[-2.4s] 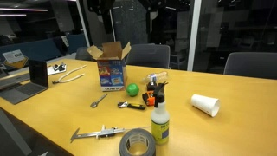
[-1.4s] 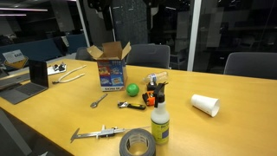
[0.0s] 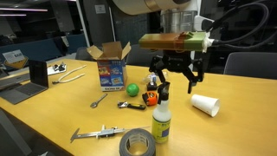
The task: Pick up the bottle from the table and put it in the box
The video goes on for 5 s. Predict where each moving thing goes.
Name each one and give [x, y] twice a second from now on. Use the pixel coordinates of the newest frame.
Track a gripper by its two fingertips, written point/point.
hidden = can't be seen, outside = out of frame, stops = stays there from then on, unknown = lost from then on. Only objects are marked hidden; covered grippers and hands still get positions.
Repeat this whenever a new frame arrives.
spray bottle with yellow label: [162, 116] [160, 114] [160, 114] [160, 115] [160, 116] [164, 107] [165, 77] [157, 46] [144, 40] [131, 33] [121, 30]
gripper: [189, 92]/[163, 86] [190, 89]/[164, 84] [181, 94]/[156, 86] [170, 98]/[152, 90] [163, 97]/[156, 94] [165, 90]/[158, 88] [169, 52]/[162, 52] [155, 14]/[150, 15] outside [128, 1]/[124, 2] [116, 9]/[112, 10]

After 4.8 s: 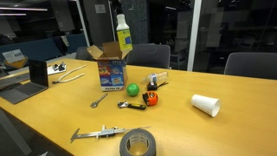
spray bottle with yellow label: [123, 29] [117, 33] [117, 36] [116, 39] [115, 41] hidden hidden hidden hidden hidden hidden
gripper: [121, 7]/[117, 8] [113, 12]/[109, 13] [116, 18]/[113, 18] [118, 23]/[115, 23] [116, 22]/[109, 22] [118, 18]/[104, 19] [131, 2]/[114, 7] outside [159, 9]/[140, 15] [166, 25]/[146, 29] [161, 36]/[137, 39]

